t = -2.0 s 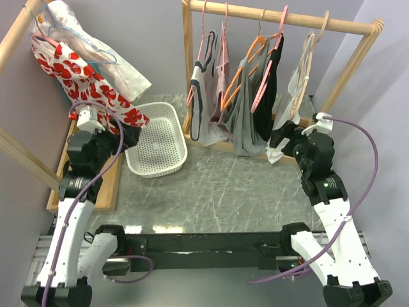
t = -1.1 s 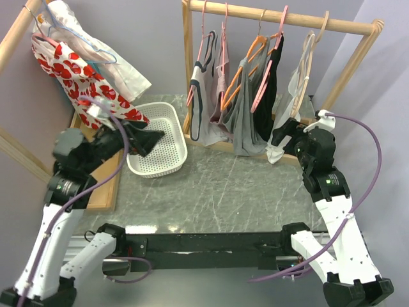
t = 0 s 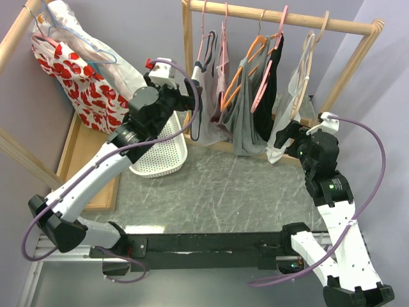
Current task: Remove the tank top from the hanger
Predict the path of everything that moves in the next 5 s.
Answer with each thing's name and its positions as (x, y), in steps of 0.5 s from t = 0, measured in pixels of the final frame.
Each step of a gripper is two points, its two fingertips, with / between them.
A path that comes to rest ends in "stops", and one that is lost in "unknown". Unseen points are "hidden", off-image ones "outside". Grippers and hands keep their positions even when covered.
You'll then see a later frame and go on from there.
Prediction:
pink wire hanger: (201, 56) (201, 56) (201, 55) (197, 51) (188, 58) (186, 62) (190, 57) (195, 56) (199, 57) (200, 58) (196, 58)
pink wire hanger: (224, 56) (224, 56) (224, 56) (224, 56) (221, 62) (220, 64) (222, 60) stops
robot's left gripper: (175, 83)/(201, 87) (187, 70)/(207, 74) (195, 72)/(197, 72) (192, 61)/(192, 61) (182, 75)/(182, 75) (173, 85)/(173, 85) (185, 74)/(185, 74) (197, 70)/(198, 70) (199, 68)/(199, 68) (189, 77)/(190, 77) (187, 73)/(187, 73)

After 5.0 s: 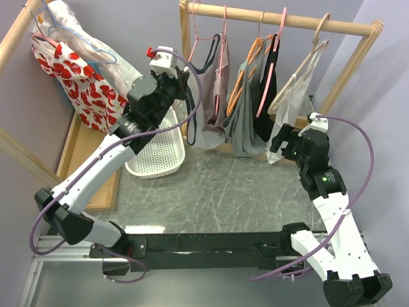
white tank top with navy trim: (204, 101) (202, 94) (194, 108) (189, 120) (187, 133) (191, 147) (196, 153) (199, 155) stops
pink wire hanger: (196, 58) (190, 51) (177, 72) (170, 91) (166, 110) (177, 136) (189, 152) (194, 155) (196, 154) (198, 150) (205, 149)
robot's left gripper: (188, 72)/(188, 72) (187, 55)/(187, 55) (160, 90)/(160, 90) (162, 122)/(162, 122) (150, 133)/(150, 133) (161, 151)/(162, 151) (170, 162)/(170, 162) (175, 165)/(175, 165) (176, 166)/(176, 166) (171, 166)/(171, 166) (183, 162)/(183, 162)
robot's right gripper: (275, 139)/(297, 145) (274, 139)/(296, 146) (274, 139)/(297, 145) (275, 139)/(298, 145) (278, 136)/(302, 141) (269, 141)/(290, 142) (245, 154)/(259, 153) (230, 157)/(236, 157) (239, 153)/(239, 153) (249, 153)/(249, 153) (235, 166)/(242, 165)

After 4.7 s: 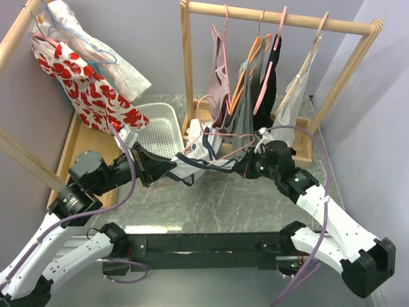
white tank top with navy trim: (198, 155) (201, 158) (203, 160) (204, 160) (204, 160) (205, 162) (206, 174) stops
pink wire hanger: (199, 148) (211, 150) (227, 158) (233, 152) (240, 152) (254, 150) (266, 153) (282, 154) (298, 158) stops
robot's left gripper: (176, 162)/(176, 162) (188, 163)/(188, 163) (205, 173)/(205, 173) (210, 173)/(210, 173) (210, 173)/(212, 175) (213, 176)/(213, 176) (206, 188)/(212, 194) (201, 195)/(212, 202) (206, 165)/(227, 169) (198, 169)/(219, 171) (202, 172)/(210, 173)
robot's right gripper: (234, 167)/(234, 167) (234, 159)/(242, 158) (215, 157)/(221, 155) (217, 151)/(217, 151) (224, 153)/(224, 153) (231, 154)/(231, 154) (247, 152)/(247, 152) (258, 153)/(258, 153) (280, 155)/(280, 155) stops

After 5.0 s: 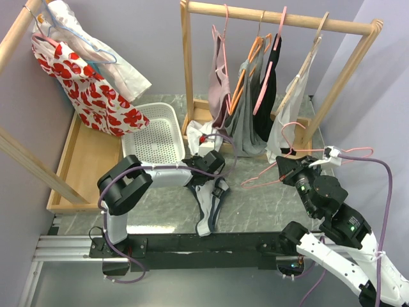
white tank top with navy trim: (206, 175) (205, 170) (194, 145) (177, 133) (159, 123) (159, 132) (158, 141) (157, 145) (156, 142) stops
pink wire hanger: (300, 159) (299, 158) (295, 157) (290, 157) (290, 157) (287, 157) (286, 157) (284, 157) (270, 155) (265, 152) (268, 151)
robot's left gripper: (203, 172)/(208, 173) (205, 173)/(205, 173) (187, 132)/(187, 132) (161, 111)/(161, 111) (139, 92)/(139, 92) (124, 102)/(124, 102) (146, 115)/(148, 115) (146, 121)/(171, 119) (197, 151)/(215, 164) (220, 164)/(233, 179) (224, 172)/(233, 183)
robot's right gripper: (279, 156)/(279, 156) (278, 156)/(278, 156) (273, 155)/(273, 155) (269, 155)/(269, 155) (268, 155)/(268, 155) (267, 155)/(267, 155) (266, 156)/(266, 156) (264, 156)/(264, 156) (250, 154)/(250, 154) (244, 152)/(244, 152) (248, 150)/(248, 150)

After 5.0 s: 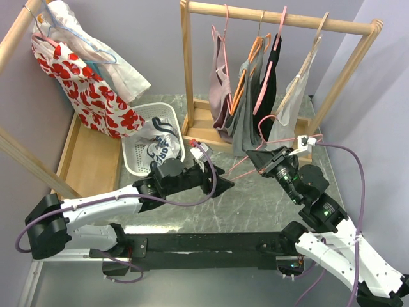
pink wire hanger: (268, 151) (266, 151) (258, 138) (230, 102) (189, 80) (177, 72) (198, 52) (203, 43) (199, 42) stops
robot's left gripper: (224, 172)/(233, 183) (230, 182)/(230, 182) (222, 175)/(222, 175) (205, 159)/(205, 159) (174, 143)/(174, 143) (172, 132)/(172, 132) (191, 101)/(191, 101) (194, 88)/(194, 88) (188, 92)/(193, 93) (168, 87)/(189, 89) (195, 69)/(219, 73)
robot's right gripper: (248, 150)/(248, 150) (249, 151)/(249, 151) (268, 151)/(278, 154) (287, 155)/(297, 161) (267, 151)/(280, 158) (272, 140)/(286, 147) (271, 135)/(287, 142) (259, 132)/(278, 137) (254, 128)/(273, 132) (261, 127)/(280, 131) (261, 126)/(281, 130)

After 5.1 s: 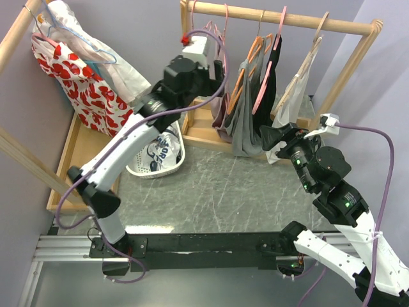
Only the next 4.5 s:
mauve tank top: (220, 91) (220, 91) (220, 91) (220, 91) (221, 89) (219, 88) (214, 89) (209, 93) (207, 109) (204, 126)
pink wire hanger: (223, 58) (223, 58) (223, 57) (222, 56) (221, 55) (216, 53) (209, 53) (203, 55) (199, 64) (196, 74)
robot's left gripper: (202, 75)/(225, 79) (207, 76)/(232, 80) (211, 82)/(229, 83) (211, 83)/(228, 83) (218, 87)/(222, 87) (218, 86)/(218, 86) (208, 82)/(208, 82) (192, 90)/(193, 90) (174, 104)/(175, 104) (172, 124)/(173, 125)

